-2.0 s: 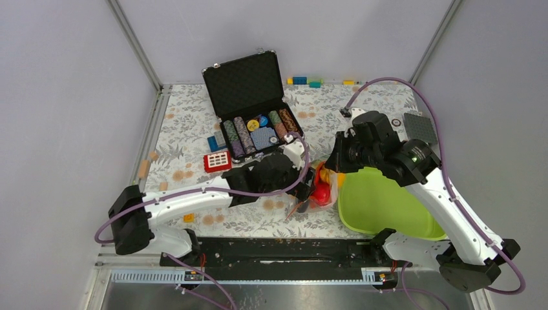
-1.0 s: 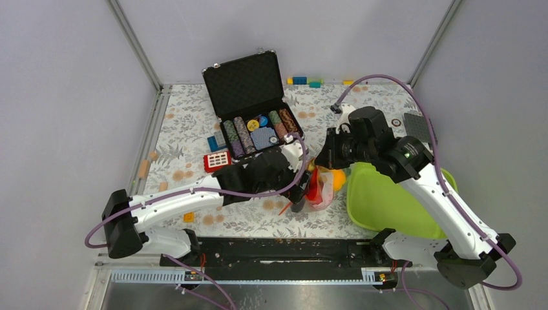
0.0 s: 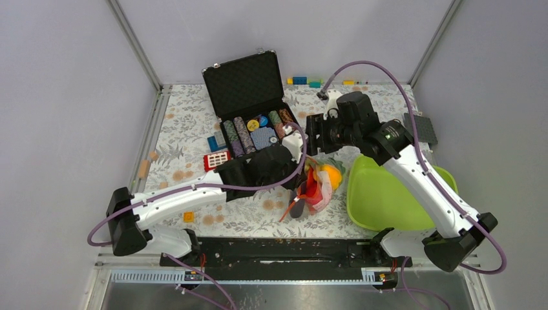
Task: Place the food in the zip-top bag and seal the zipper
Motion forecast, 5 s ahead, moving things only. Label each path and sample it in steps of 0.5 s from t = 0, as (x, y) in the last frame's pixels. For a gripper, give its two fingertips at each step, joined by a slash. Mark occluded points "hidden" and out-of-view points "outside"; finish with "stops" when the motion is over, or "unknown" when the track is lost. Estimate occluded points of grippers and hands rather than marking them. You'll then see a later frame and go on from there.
clear zip-top bag with toy food: (314, 186) (298, 179) (296, 169) (297, 171) (299, 187) (288, 192) (296, 194) (298, 198) (306, 202) (304, 195) (305, 182)
left gripper: (300, 186)/(305, 180) (284, 178)/(285, 171) (285, 172)/(288, 166) (281, 171)/(285, 163) (254, 180)/(270, 154) (266, 186)/(282, 164) (268, 190)/(281, 168) (266, 196)/(280, 177) (272, 201)/(279, 191) (269, 202)/(274, 196) (269, 195)/(274, 189)
right gripper: (308, 152)/(314, 156) (303, 161)/(320, 181) (283, 190)/(298, 214) (289, 183)/(293, 188) (304, 184)/(307, 190) (302, 180)/(304, 185) (306, 181)/(307, 187) (305, 183)/(307, 188) (306, 183)/(308, 187) (309, 172)/(311, 177) (318, 162)/(321, 167)

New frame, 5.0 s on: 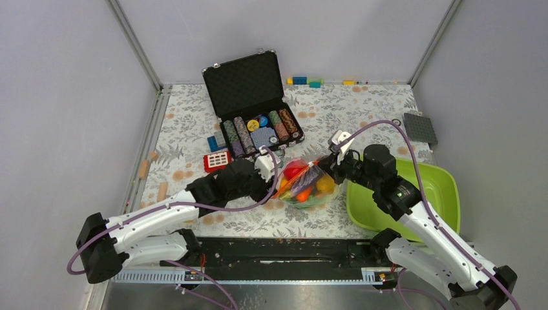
clear zip-top bag with toy food: (305, 182) (298, 169) (289, 182) (289, 182) (289, 182) (289, 182) (290, 182) (287, 183) (287, 184) stops
left gripper: (270, 195)/(274, 190) (264, 183)/(268, 178) (258, 189)/(261, 183) (259, 192)/(264, 186) (259, 192)/(264, 186) (259, 192)/(264, 186) (259, 191)/(264, 185) (258, 193)/(263, 187) (258, 197)/(263, 191) (258, 201)/(264, 194) (256, 211)/(277, 193)
right gripper: (318, 163)/(320, 167) (323, 158)/(326, 163) (312, 172)/(315, 178) (303, 154)/(306, 185) (296, 160)/(304, 180) (294, 169)/(298, 176) (298, 168)/(300, 175) (305, 164)/(309, 182) (304, 169)/(307, 177) stops

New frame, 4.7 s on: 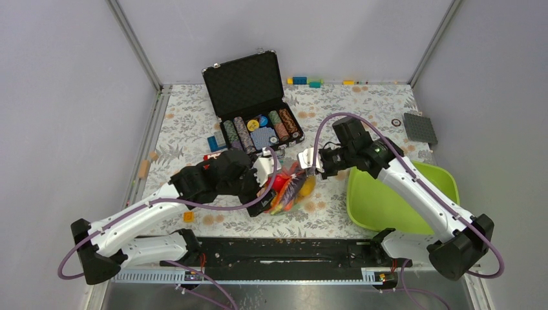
clear zip-top bag with toy food: (287, 187) (285, 189) (283, 190) (281, 192) (279, 194) (277, 196) (275, 198) (273, 202) stops
left gripper: (253, 215)/(276, 195) (258, 209)/(277, 192) (263, 203)/(279, 189) (268, 197)/(281, 186) (272, 191)/(282, 182) (277, 185)/(284, 179) (279, 184)/(285, 180) (278, 191)/(283, 187) (277, 198)/(282, 193) (277, 201)/(282, 197) (277, 196)/(282, 191)
right gripper: (306, 169)/(308, 174) (304, 169)/(306, 174) (302, 170)/(305, 175) (300, 171)/(303, 175) (298, 172)/(301, 176) (296, 173)/(299, 176) (295, 173)/(298, 179) (295, 173)/(298, 186) (294, 174)/(298, 193) (289, 177)/(296, 200) (288, 180)/(292, 190)

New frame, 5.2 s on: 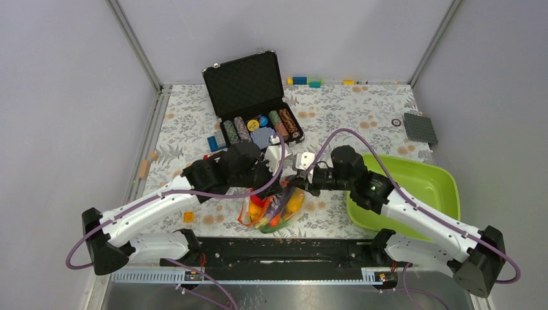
clear zip-top bag with toy food: (272, 205) (271, 195) (272, 195) (276, 189) (280, 181) (284, 175) (292, 170) stops
left gripper: (277, 193)/(282, 188) (275, 182)/(280, 177) (277, 184)/(282, 179) (280, 178)/(285, 173) (284, 171)/(288, 166) (287, 165)/(290, 159) (292, 164)/(296, 158) (294, 164)/(298, 158) (295, 164)/(299, 158) (294, 166)/(298, 160) (291, 171)/(295, 164)
right gripper: (289, 180)/(291, 184) (289, 170)/(291, 174) (293, 169)/(295, 173) (301, 165)/(298, 173) (310, 161)/(299, 174) (317, 157)/(301, 174) (303, 161)/(300, 179) (307, 159)/(308, 177) (302, 159)/(304, 171) (299, 162)/(301, 174) (299, 163)/(302, 179)

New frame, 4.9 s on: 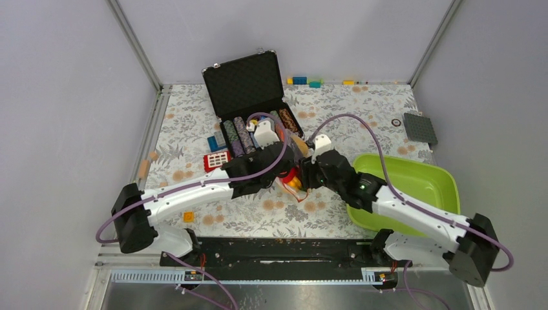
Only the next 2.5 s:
left gripper: (289, 169)/(294, 163) (296, 184)/(300, 169) (298, 190)/(303, 169) (295, 184)/(301, 165) (293, 175)/(297, 164) (295, 170)/(299, 163)

